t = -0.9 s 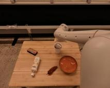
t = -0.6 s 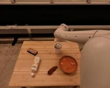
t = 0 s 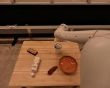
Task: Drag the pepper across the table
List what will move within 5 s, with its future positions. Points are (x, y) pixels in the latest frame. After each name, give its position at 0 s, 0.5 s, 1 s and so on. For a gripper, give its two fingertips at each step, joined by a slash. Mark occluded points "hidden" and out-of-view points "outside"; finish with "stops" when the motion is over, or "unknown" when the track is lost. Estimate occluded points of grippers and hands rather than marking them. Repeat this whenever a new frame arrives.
orange bowl: (68, 64) (68, 64) (68, 64) (68, 64) (68, 64) (68, 64) (66, 64) (64, 64) (63, 65) stops
robot's right gripper: (54, 42)/(64, 41) (54, 42)/(64, 41) (54, 42)/(64, 41) (53, 45)/(64, 43) (50, 57)/(61, 54) (48, 65)/(59, 61) (46, 72)/(56, 66) (43, 77)/(54, 70) (44, 75)/(54, 68) (44, 74)/(55, 67) (43, 75)/(54, 68)

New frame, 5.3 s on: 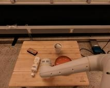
dark red pepper: (51, 71) (51, 71) (51, 71) (51, 71) (53, 71) (55, 72) (56, 72) (53, 69) (49, 65) (47, 63) (47, 62)
orange bowl: (64, 65) (64, 65) (65, 64) (67, 64) stops
robot's right gripper: (41, 76)/(52, 68) (41, 72)/(51, 65) (43, 67)/(53, 62) (45, 67)/(56, 63) (47, 68)/(56, 64) (51, 66)/(52, 66) (51, 66)/(51, 66) (48, 64)/(48, 64) (43, 60)/(44, 60) (40, 54)/(41, 54) (38, 51)/(40, 50)

